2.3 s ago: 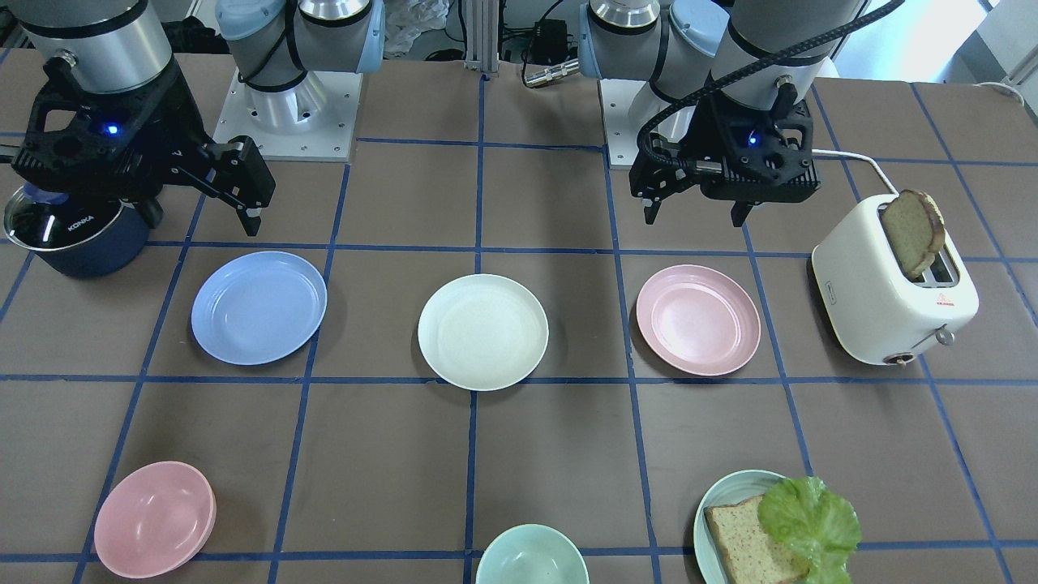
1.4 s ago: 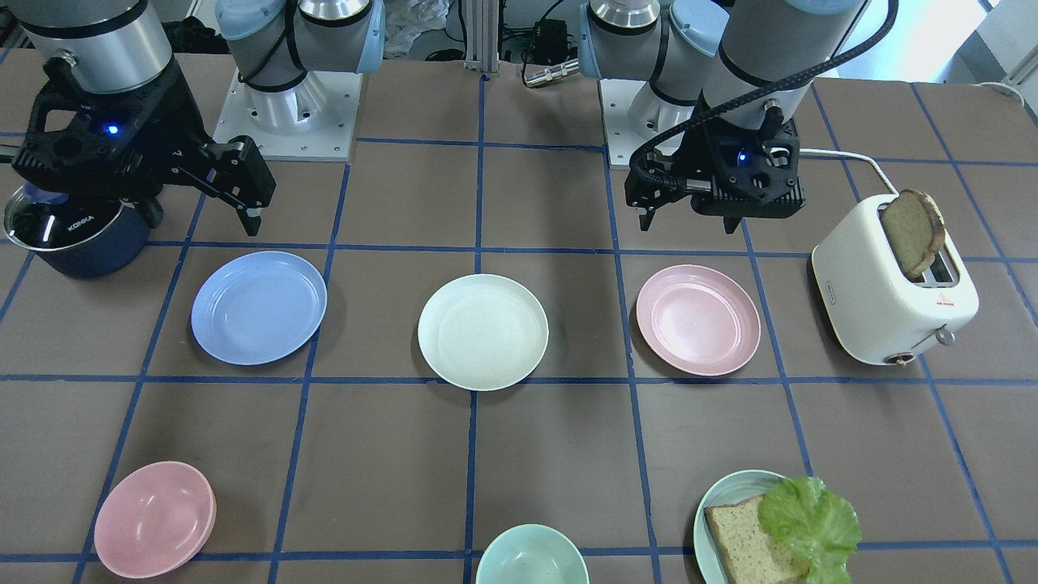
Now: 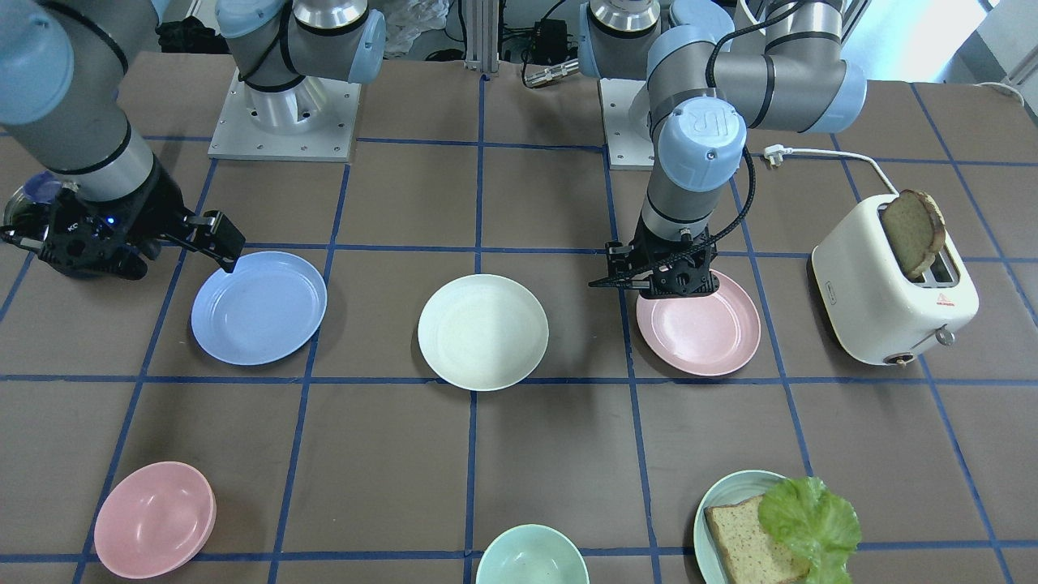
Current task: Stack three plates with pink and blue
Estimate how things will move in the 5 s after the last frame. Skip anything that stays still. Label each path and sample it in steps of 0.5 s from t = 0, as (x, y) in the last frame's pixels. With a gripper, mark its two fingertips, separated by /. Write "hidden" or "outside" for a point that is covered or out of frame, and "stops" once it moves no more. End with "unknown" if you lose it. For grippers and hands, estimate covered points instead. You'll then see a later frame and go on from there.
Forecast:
blue plate: (259, 307) (259, 307) (259, 307) (260, 307) (263, 310) (252, 309) (242, 308) (238, 307) (231, 305) (223, 304) (218, 303)
pink plate: (697, 320) (697, 320) (697, 320) (697, 320) (698, 321) (702, 325) (702, 331) (694, 332) (649, 331) (594, 330) (540, 323)
robot's left gripper: (669, 281)/(626, 284) (659, 293)/(627, 296) (654, 316)/(622, 319) (649, 324)/(621, 325) (657, 325)/(632, 327) (650, 327)/(637, 328) (644, 328)/(642, 328) (625, 325)/(623, 325) (596, 324)/(593, 324) (537, 325)/(535, 325) (472, 323)/(470, 323)
robot's right gripper: (228, 269)/(161, 259) (223, 289)/(165, 279) (229, 298)/(179, 289) (232, 303)/(195, 298) (211, 302)/(208, 302) (191, 296)/(188, 296) (181, 294)/(179, 294) (173, 293)/(170, 292) (168, 293)/(166, 293) (161, 289)/(158, 288) (151, 288)/(148, 288)

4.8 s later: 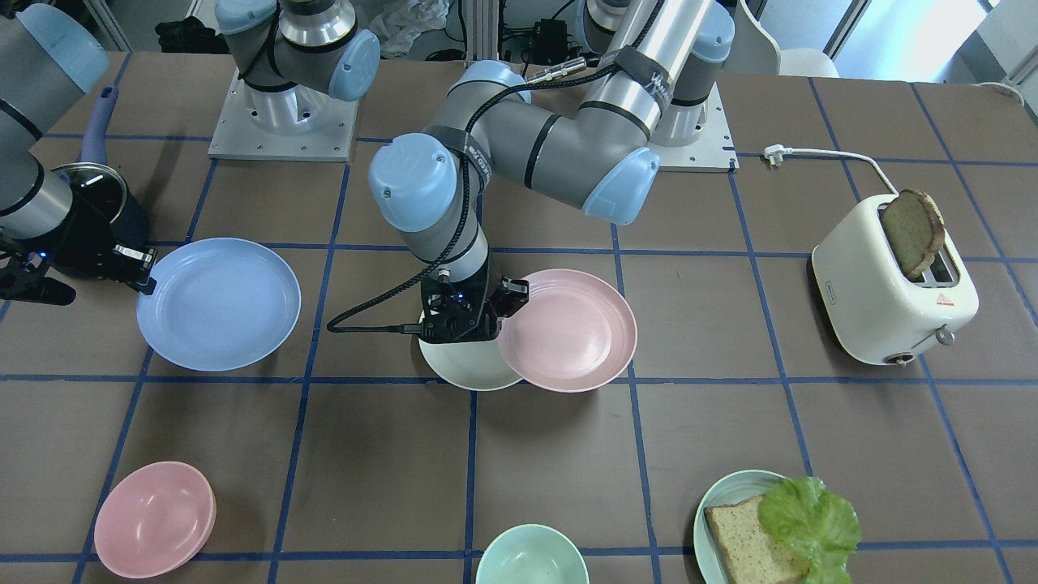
pink plate: (566, 329) (517, 318) (502, 317) (491, 316) (488, 317) (487, 319) (485, 322) stops
robot's left gripper: (500, 325)/(498, 325) (453, 316)/(451, 316) (434, 315)/(432, 315) (431, 315)/(429, 315) (427, 315)/(425, 315) (424, 317)/(422, 317) (424, 320)/(422, 321) (420, 327)/(418, 327) (419, 329)/(417, 329) (422, 323)/(420, 324) (427, 323)/(418, 324)

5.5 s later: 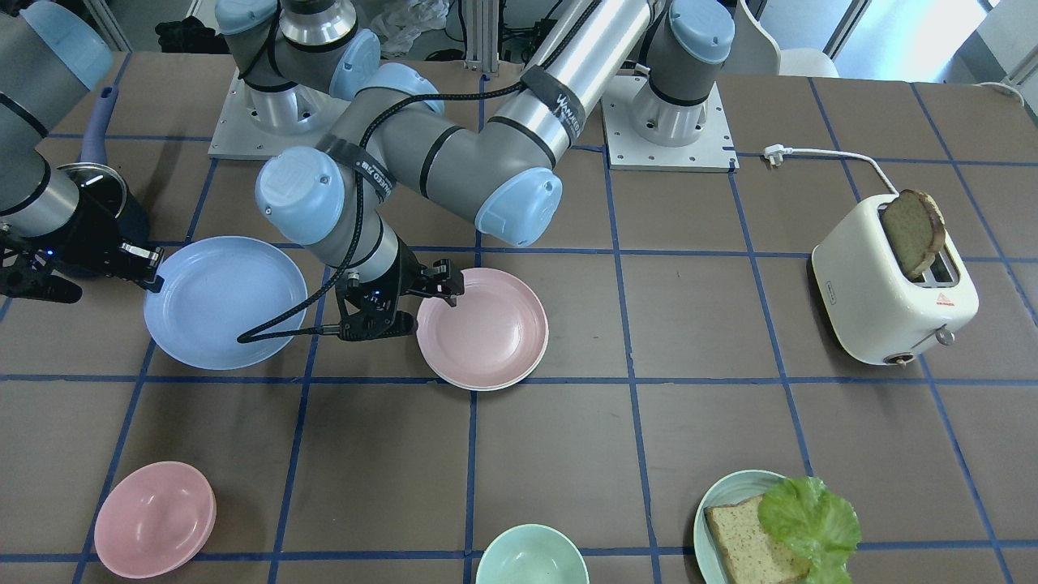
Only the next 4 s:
blue plate: (225, 302) (281, 311) (337, 318) (395, 319) (453, 319) (476, 323) stops
robot's left gripper: (451, 303)/(400, 310) (480, 288)/(412, 298) (547, 295)/(471, 302) (606, 303)/(525, 306) (629, 301)/(545, 300) (650, 280)/(564, 278) (687, 255)/(603, 254) (696, 238)/(614, 236) (700, 238)/(617, 235)
robot's right gripper: (161, 286)/(158, 286) (201, 290)/(198, 290) (283, 292)/(281, 291) (371, 282)/(368, 281) (413, 284)/(410, 283) (420, 287)/(411, 284) (402, 310)/(355, 297) (293, 295)/(216, 282) (268, 238)/(179, 238)

